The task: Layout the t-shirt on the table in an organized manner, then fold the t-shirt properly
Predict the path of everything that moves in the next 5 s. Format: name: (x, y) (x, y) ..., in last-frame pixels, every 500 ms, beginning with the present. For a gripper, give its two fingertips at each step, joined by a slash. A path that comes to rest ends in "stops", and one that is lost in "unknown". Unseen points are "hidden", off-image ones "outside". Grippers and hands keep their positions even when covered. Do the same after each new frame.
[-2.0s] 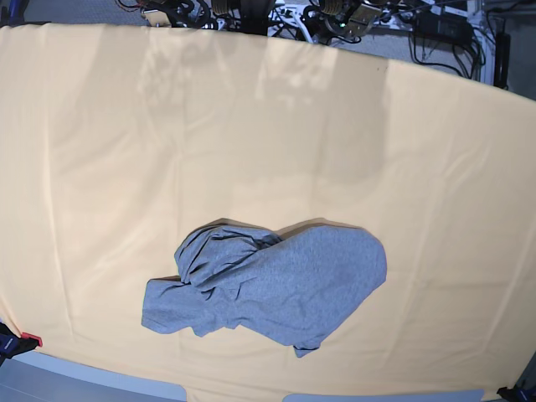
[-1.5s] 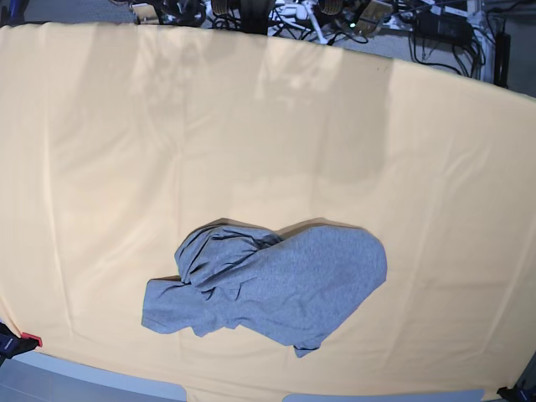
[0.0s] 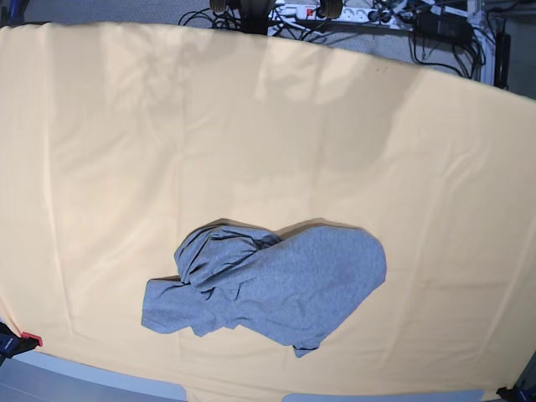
grey t-shirt: (271, 280) (271, 280) (271, 280) (271, 280) (271, 280) (269, 281) (266, 283) (264, 284) (258, 289) (258, 293) (269, 293)
robot's left gripper: outside outside (372, 32)/(371, 32) (383, 88)/(383, 88) (388, 136)/(388, 136) (401, 193)/(401, 193) (376, 254)/(361, 237) (342, 273)/(335, 263) (343, 335)/(342, 333) (337, 354)/(335, 352) (378, 393)/(377, 391)
robot's right gripper: outside outside (131, 8)/(129, 8) (130, 47)/(129, 48) (127, 115)/(126, 115) (140, 147)/(138, 148) (138, 146)/(137, 146) (138, 146)/(136, 147) (165, 138)/(164, 139) (162, 155)/(160, 156) (216, 161)/(197, 177)

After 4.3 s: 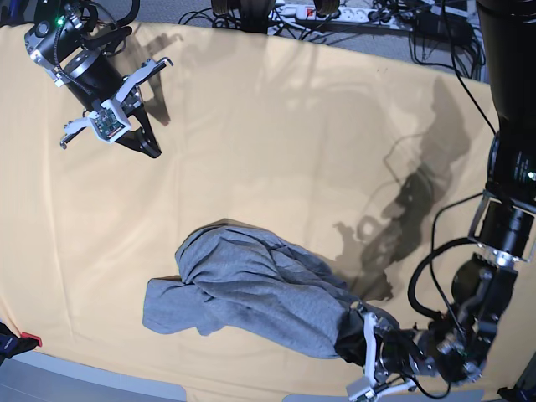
grey t-shirt: (254, 292) (265, 293) (276, 293) (287, 294) (287, 295) (286, 297) (268, 291) (238, 285) (218, 293) (241, 290) (267, 288)
robot's left gripper: (345, 350)/(343, 348) (365, 385)/(363, 382) (378, 390)/(376, 388) (375, 370)/(373, 368) (375, 371)/(374, 369) (377, 372)/(376, 370) (374, 370)/(372, 368) (366, 371)/(364, 369) (367, 368)/(366, 366) (372, 366)/(370, 364) (376, 365)/(375, 363)
robot's right gripper: (160, 157)/(158, 157) (189, 152)/(179, 160) (229, 186)/(208, 204) (244, 225)/(217, 252) (238, 230)/(237, 231) (196, 261)/(194, 262) (132, 265)/(130, 266) (78, 281)/(76, 282) (66, 322)/(65, 324) (110, 327)/(109, 329) (139, 331)/(112, 348)

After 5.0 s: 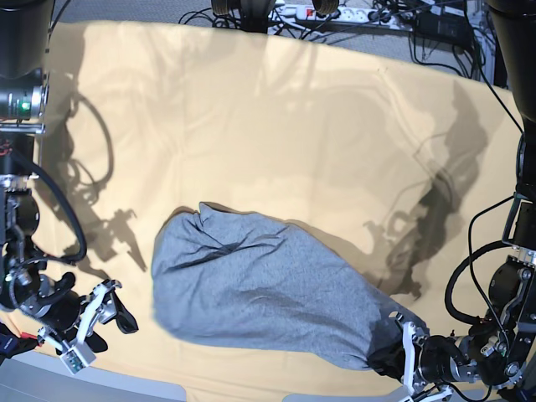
grey t-shirt: (267, 288) (269, 286) (270, 286) (267, 286) (259, 288) (248, 283) (243, 258) (250, 239) (259, 209) (255, 210) (250, 211)
robot's left gripper: (376, 365)/(375, 363) (378, 365)/(376, 363) (377, 365)/(376, 363) (377, 365)/(376, 363) (377, 360)/(376, 358) (369, 344)/(367, 342) (362, 298)/(361, 296) (377, 250)/(376, 248) (403, 193)/(403, 191) (406, 183)/(406, 180) (385, 243)/(384, 241)
robot's right gripper: (139, 331)/(112, 348) (173, 249)/(155, 265) (191, 231)/(170, 249) (185, 253)/(184, 255) (129, 279)/(127, 280) (80, 266)/(78, 268) (86, 244)/(85, 246) (84, 199)/(83, 201) (80, 164)/(79, 166) (93, 132)/(91, 134) (97, 208)/(95, 210)

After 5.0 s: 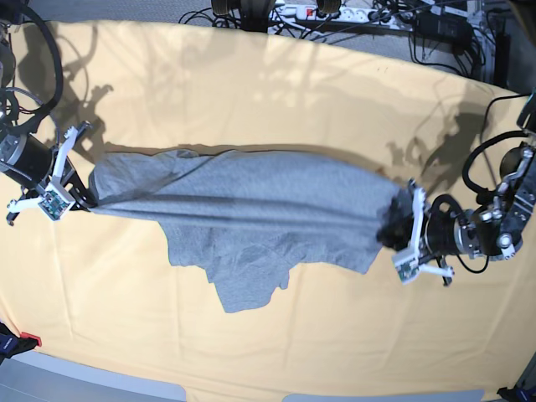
grey t-shirt: (250, 211) (247, 224) (246, 235) (245, 238) (246, 238) (247, 239) (247, 239) (247, 239) (246, 238) (247, 237) (248, 233)
robot's left gripper: (385, 243)/(384, 241) (374, 287)/(368, 279) (398, 305)/(380, 277) (397, 288)/(382, 259) (405, 287)/(389, 259) (406, 287)/(390, 259) (408, 284)/(393, 256) (408, 284)/(393, 256) (414, 280)/(398, 253) (422, 252)/(408, 225) (398, 203)/(390, 172)
robot's right gripper: (97, 208)/(95, 210) (80, 259)/(78, 260) (108, 232)/(89, 248) (149, 190)/(124, 212) (154, 193)/(130, 219) (129, 204)/(126, 207) (146, 205)/(136, 217) (141, 209)/(140, 211) (117, 232)/(115, 233) (72, 240)/(69, 241) (68, 242)/(66, 243)

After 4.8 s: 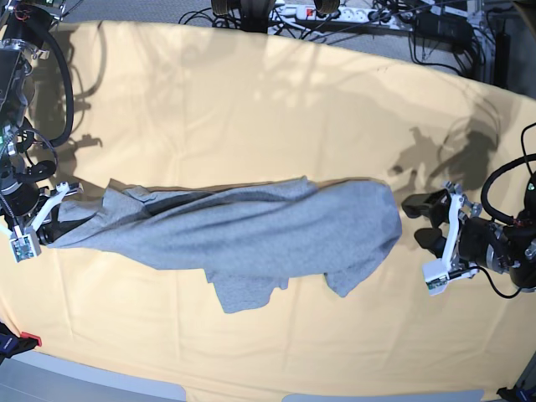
grey t-shirt: (248, 233) (249, 233) (244, 233) (238, 234) (236, 234) (236, 234) (236, 234) (236, 235) (232, 237) (224, 240) (226, 243)
robot's left gripper: (417, 234)/(406, 205) (375, 162)/(368, 131) (356, 193)/(356, 193) (365, 297)/(364, 296) (365, 287)/(365, 287) (331, 224)/(331, 223) (334, 178)/(334, 178) (323, 197)/(315, 177) (305, 196)/(305, 194) (306, 228)/(306, 227) (355, 280)/(355, 278)
robot's right gripper: (54, 244)/(51, 244) (69, 242)/(67, 242) (69, 241)/(67, 242) (75, 236)/(72, 237) stops

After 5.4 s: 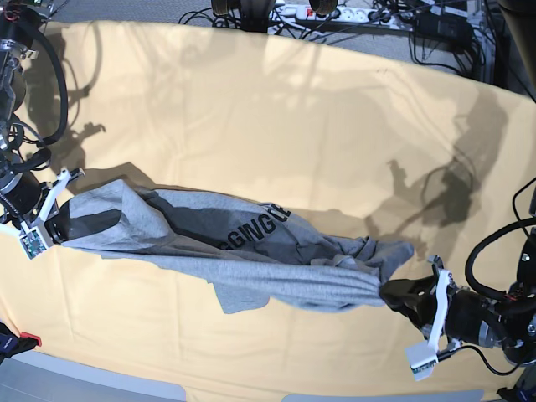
grey t-shirt: (229, 247) (236, 241) (260, 213) (278, 173) (279, 148) stops
robot's left gripper: (386, 293)/(386, 291) (391, 288)/(390, 286) (411, 175)/(411, 172) (439, 81)/(439, 79) (439, 43)/(439, 41) (446, 84)/(448, 48) (461, 162)/(456, 127) (461, 238)/(448, 212) (478, 252)/(463, 235) stops
robot's right gripper: (66, 242)/(64, 243) (77, 235)/(76, 236) (100, 175)/(99, 177) (115, 84)/(113, 86) (114, 53)/(113, 55) (112, 69)/(89, 100) (111, 172)/(79, 198) (130, 214)/(104, 228) (167, 256)/(146, 259) (186, 255)/(168, 256) (193, 252)/(185, 252)

